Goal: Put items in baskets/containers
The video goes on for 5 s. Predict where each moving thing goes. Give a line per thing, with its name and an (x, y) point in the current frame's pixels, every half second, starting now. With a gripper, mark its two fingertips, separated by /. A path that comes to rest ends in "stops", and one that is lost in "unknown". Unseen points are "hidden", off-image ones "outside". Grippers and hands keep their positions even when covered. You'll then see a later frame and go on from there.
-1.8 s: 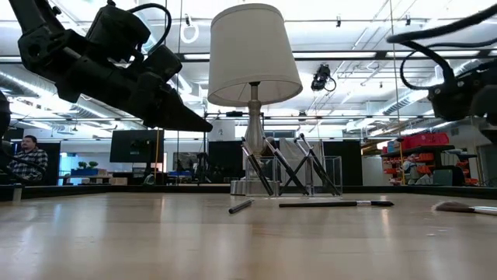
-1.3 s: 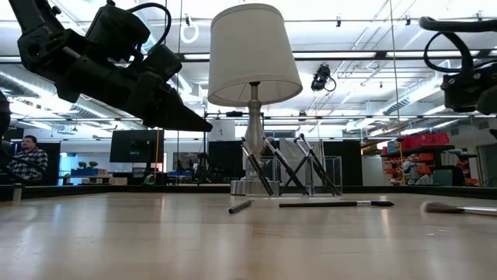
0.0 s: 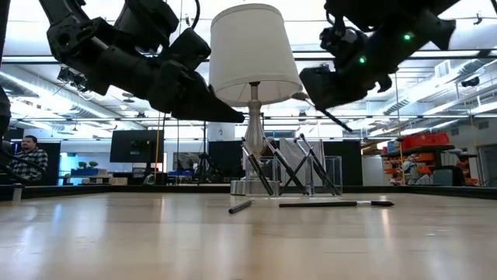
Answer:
brown-bristled blush brush: (322, 111) (309, 106) (294, 108) (279, 130) (272, 145) (281, 164) (281, 164) (281, 164) (283, 164) (287, 165) (290, 165)
robot's left gripper: (244, 119)/(242, 119) (240, 128)/(237, 129) (242, 124)/(240, 124) (241, 125)/(239, 125) (238, 130)/(234, 130) (237, 130)/(234, 129) (240, 125)/(237, 124) (242, 120)/(239, 119) (238, 127)/(235, 127) stops
robot's right gripper: (316, 108)/(317, 108) (302, 100)/(303, 100) (291, 98)/(292, 98) (268, 127)/(269, 127) (267, 133)/(269, 133) (265, 103)/(268, 104) (271, 97)/(277, 100) (261, 140)/(270, 141) (260, 149)/(269, 151) (266, 155)/(270, 155) (264, 142)/(264, 142)

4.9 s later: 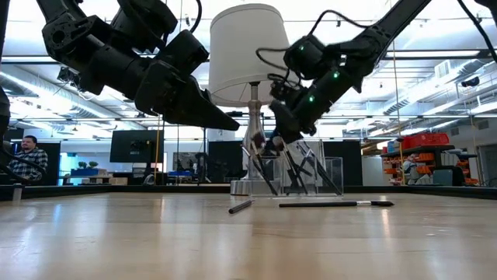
large fluffy powder brush: (278, 156) (273, 93) (294, 111) (296, 133) (289, 159) stops
robot's left gripper: (238, 128)/(235, 127) (236, 130)/(231, 129) (237, 123)/(232, 122) (241, 114)/(236, 112) (241, 115)/(238, 114) (241, 115)/(238, 114) (241, 115)/(238, 114) (243, 111)/(241, 108) (239, 134)/(244, 125) (259, 185)/(271, 181) (253, 182)/(267, 182)
robot's right gripper: (266, 150)/(266, 150) (266, 86)/(266, 86) (291, 93)/(292, 93) (287, 122)/(289, 122) (284, 127)/(290, 127) (283, 57)/(290, 61) (317, 99)/(309, 110) (322, 116)/(313, 123) (321, 115)/(312, 122) (316, 111)/(308, 119) (318, 120)/(311, 127)

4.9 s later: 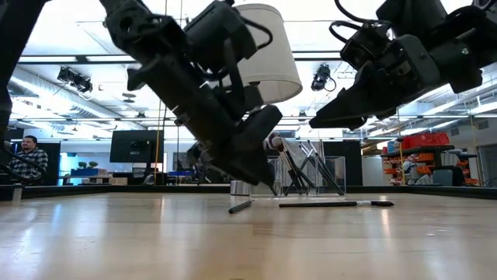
thin black small-tipped brush: (241, 206) (241, 206) (237, 206) (232, 206) (225, 207) (221, 207) (224, 209) (227, 209) (226, 206) stops
robot's left gripper: (257, 184)/(270, 184) (234, 188)/(250, 188) (233, 203)/(249, 205) (235, 211)/(237, 212) (231, 224)/(232, 225) (254, 218)/(255, 219) (259, 216)/(260, 217) (267, 210)/(268, 210) (267, 188)/(267, 189) (236, 206)/(239, 213) (211, 178)/(212, 189)
robot's right gripper: (317, 117)/(310, 125) (319, 123)/(313, 132) (320, 124)/(313, 132) (320, 124)/(314, 133) (307, 126)/(302, 134) (272, 189)/(269, 186) (284, 198)/(275, 198) (277, 221)/(271, 219) (280, 228)/(280, 228) (279, 227)/(279, 227) (275, 222)/(275, 222)

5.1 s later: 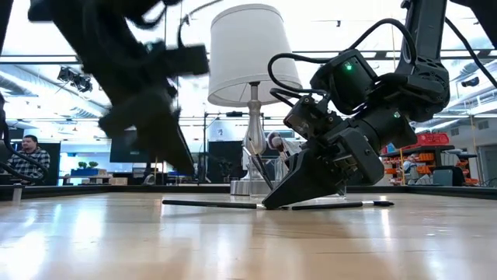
thin black small-tipped brush: (224, 205) (222, 205) (222, 206) (222, 206) (222, 206) (221, 206) hidden (211, 103) (216, 82) (217, 72) (217, 73)
robot's left gripper: (193, 166)/(193, 175) (158, 154)/(157, 152) (193, 157)/(190, 150) (212, 211)/(216, 212) (203, 228)/(204, 229) (207, 220)/(207, 220) (220, 123)/(221, 123) (228, 98)/(228, 97) (228, 69)/(228, 69) stops
robot's right gripper: (275, 222)/(275, 222) (270, 215)/(270, 215) (264, 206)/(264, 206) (267, 209)/(266, 209) (266, 209)/(266, 209) (251, 152)/(251, 153) (263, 128)/(261, 136) (240, 79)/(239, 91) (238, 66)/(237, 80) (240, 49)/(237, 63) (238, 60)/(238, 62)

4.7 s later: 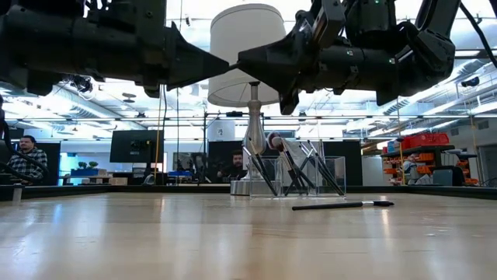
thin black small-tipped brush: (217, 72) (217, 74) (236, 105) (255, 136) (269, 163) (267, 173) hidden hidden hidden hidden hidden
black brush with silver ferrule: (342, 205) (342, 205) (342, 205) (342, 205) (342, 205) (342, 205) (342, 205) (342, 205) (339, 205) (319, 197) (279, 136)
robot's left gripper: (226, 69)/(227, 68) (225, 74)/(228, 72) (204, 90)/(215, 91) (195, 100)/(210, 104) (198, 100)/(213, 104) (239, 107)/(246, 96) (306, 178)/(320, 180) (329, 233)/(344, 237) (333, 236)/(335, 236) (329, 213)/(330, 213) (279, 118)/(279, 119)
robot's right gripper: (239, 56)/(238, 63) (238, 61)/(238, 63) (252, 96)/(252, 96) (273, 110)/(273, 110) (269, 141)/(273, 141) (276, 103)/(282, 107) (303, 91)/(305, 97) (304, 92)/(306, 98) (318, 90)/(319, 100) (411, 131)/(406, 149) (369, 126)/(373, 139)

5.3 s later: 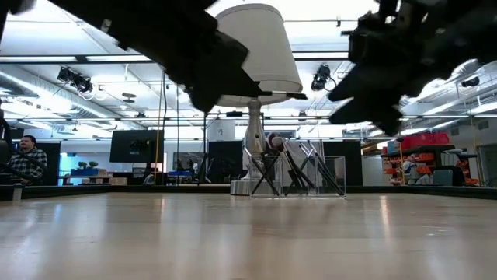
black brush with silver ferrule: (253, 92) hidden hidden hidden (374, 209) (373, 209) (362, 208) (340, 206) (325, 206) stops
robot's left gripper: (256, 90)/(256, 91) (255, 88)/(256, 88) (267, 101)/(268, 101) (273, 101)/(273, 101) (243, 103)/(243, 103) (233, 129)/(233, 129) (233, 132)/(233, 132) (244, 142)/(245, 143) (290, 190)/(298, 194) (298, 213)/(307, 219) (297, 217)/(305, 222)
robot's right gripper: (329, 102)/(329, 122) (314, 83)/(309, 105) (312, 79)/(307, 101) (313, 81)/(310, 95) (335, 151)/(334, 154) (378, 178)/(359, 178) (375, 230)/(357, 226) (346, 215)/(345, 215) (321, 206)/(321, 206) (320, 204)/(320, 204) (330, 185)/(325, 186)

